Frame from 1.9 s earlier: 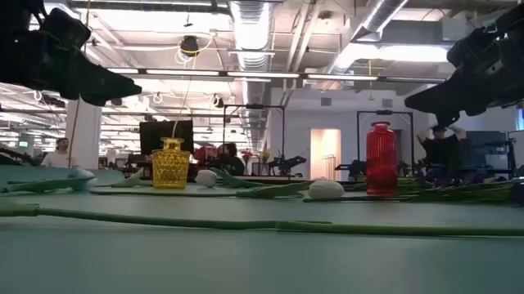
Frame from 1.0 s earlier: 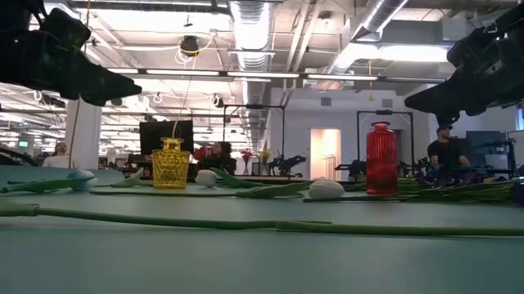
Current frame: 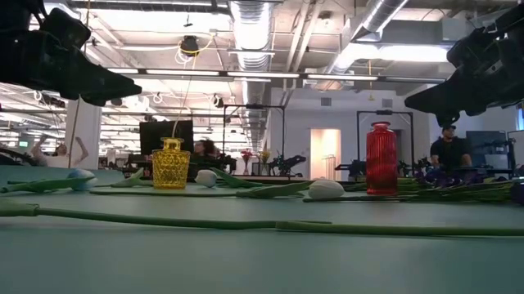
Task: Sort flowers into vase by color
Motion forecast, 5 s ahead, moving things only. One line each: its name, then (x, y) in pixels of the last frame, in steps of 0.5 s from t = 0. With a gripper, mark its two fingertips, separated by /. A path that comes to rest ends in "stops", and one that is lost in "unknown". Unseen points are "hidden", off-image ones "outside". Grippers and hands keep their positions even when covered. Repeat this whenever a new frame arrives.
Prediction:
purple flower bunch: (460, 192) (460, 192) (460, 192) (460, 192) (460, 192) (460, 192) (460, 192) (460, 192) (456, 163) (449, 115) (419, 61)
robot's left gripper: (140, 91)/(133, 86) (140, 91)/(133, 85) (141, 94)/(137, 84) (148, 72)/(147, 60) (214, 83)/(217, 76) (336, 107)/(342, 103) (402, 167)/(415, 166) (379, 203)/(391, 206) (382, 207)/(382, 207) (387, 132)/(387, 132) (350, 83)/(350, 83)
robot's right gripper: (406, 108)/(405, 110) (406, 108)/(405, 110) (401, 103)/(400, 105) (394, 81)/(393, 82) (391, 89)/(390, 90) (408, 91)/(398, 98) (433, 88)/(413, 96) (440, 87)/(418, 96) (432, 84)/(413, 93) outside/(423, 5) outside

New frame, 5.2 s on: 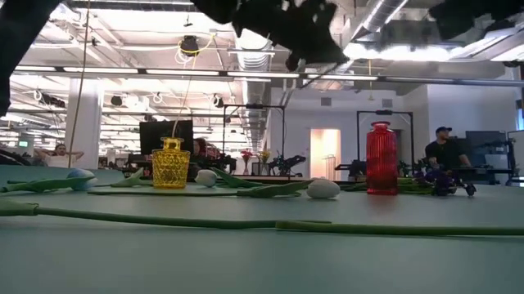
purple flower bunch: (401, 38) (355, 8) (352, 8) (352, 8) (353, 8) (354, 8) (359, 10) (369, 13) (378, 15) (380, 25) (377, 40)
robot's left gripper: (349, 56)/(349, 56) (340, 30)/(340, 29) (347, 16)/(347, 16) (347, 22)/(347, 22) (345, 29)/(345, 29) (344, 29)/(344, 29) (341, 34)/(345, 29) (307, 60)/(314, 53) (254, 82)/(258, 79) (235, 87)/(239, 81) (219, 80)/(221, 73)
robot's right gripper: outside/(427, 17) (391, 10)/(385, 19) (361, 5)/(353, 17) outside/(341, 11) outside/(341, 5) outside/(340, 8) (343, 4)/(342, 5) (353, 30)/(353, 31) (366, 37)/(366, 38) (371, 44)/(371, 45) (364, 56)/(364, 57)

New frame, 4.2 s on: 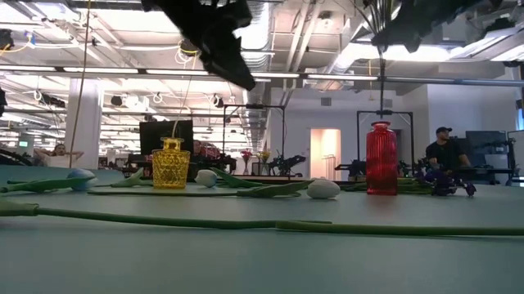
purple flower bunch: (382, 16) (379, 31) (376, 46) (373, 60) (371, 67) (369, 72) (370, 73) (370, 73) (371, 74) stops
robot's left gripper: (250, 90)/(253, 87) (225, 81)/(228, 74) (217, 84)/(219, 77) (218, 83)/(219, 75) (218, 82)/(219, 74) (218, 82)/(219, 75) (251, 84)/(253, 79) (311, 113)/(316, 114) (309, 159)/(310, 163) (292, 174)/(292, 175) (289, 176)/(288, 178)
robot's right gripper: (370, 43)/(370, 44) (370, 47)/(370, 48) (362, 67)/(362, 68) (366, 96)/(366, 97) (370, 102)/(370, 107) (395, 90)/(395, 102) (460, 94)/(460, 109) (466, 91)/(465, 106) (468, 86)/(466, 101) (465, 85)/(462, 99) (465, 85)/(461, 99)

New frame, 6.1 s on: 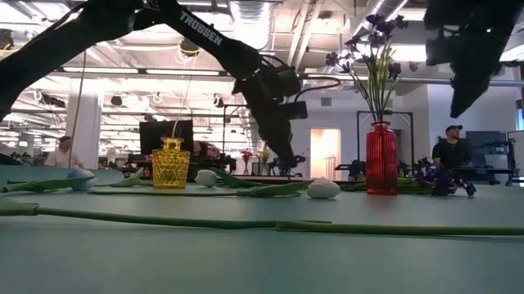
robot's left gripper: (296, 168)/(295, 168) (280, 191)/(278, 192) (285, 186)/(282, 190) (282, 187)/(279, 190) (282, 181)/(279, 184) (284, 138)/(282, 140) (282, 133)/(281, 135) (278, 100)/(278, 101) (274, 70)/(274, 70) stops
robot's right gripper: (452, 111)/(453, 118) (449, 106)/(450, 114) (448, 106)/(450, 114) (448, 106)/(450, 114) (447, 111)/(449, 118) (447, 130)/(448, 135) (426, 48)/(425, 64) (372, 21)/(383, 32) (357, 87)/(370, 94) (369, 139)/(382, 144) (376, 160)/(384, 163)

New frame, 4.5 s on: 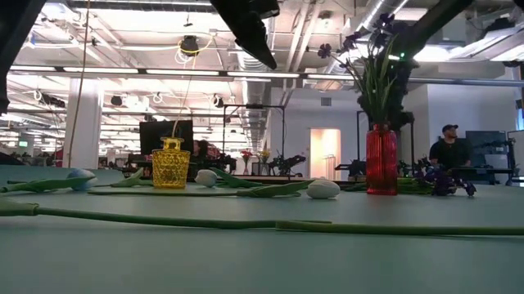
purple flower bunch: (372, 73) (372, 73) (372, 73) (372, 73) (373, 73) (375, 73) (377, 73) (379, 72) stops
purple flower bunch: (418, 183) (418, 183) (418, 183) (418, 183) (415, 182) (413, 180) (410, 168) (407, 144) hidden hidden hidden
robot's left gripper: (275, 69)/(275, 68) (274, 70)/(273, 69) (274, 70)/(273, 69) (274, 70)/(273, 69) (275, 69)/(274, 68) (275, 69)/(274, 68) (274, 69)/(274, 68) (275, 69)/(274, 68) (272, 71)/(273, 70) (266, 76)/(266, 75) (248, 75)/(248, 70)
robot's right gripper: (369, 139)/(382, 144) (376, 160)/(384, 163) (388, 171)/(391, 172) (393, 180)/(393, 181) (393, 184)/(393, 184) (393, 176)/(393, 176) (388, 148)/(388, 148) (388, 98)/(388, 98) (386, 13)/(387, 13) outside outside

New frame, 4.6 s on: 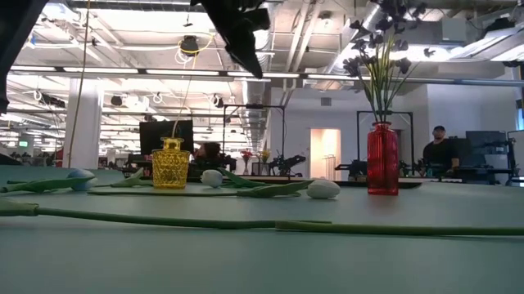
purple flower bunch: hidden hidden hidden hidden (291, 23) (272, 35) (255, 54) (270, 49) (293, 41) (284, 23) (286, 29)
robot's left gripper: (260, 79)/(260, 77) (248, 70)/(248, 65) (256, 42)/(253, 32) (239, 13)/(231, 1) outside (294, 23)/outside (296, 31)/outside (292, 42)/outside (295, 37)/(296, 12) (296, 28)/(296, 26) (296, 46)/(296, 46)
robot's right gripper: outside outside outside outside outside outside outside outside outside (300, 4)/(300, 5) outside/(332, 2)

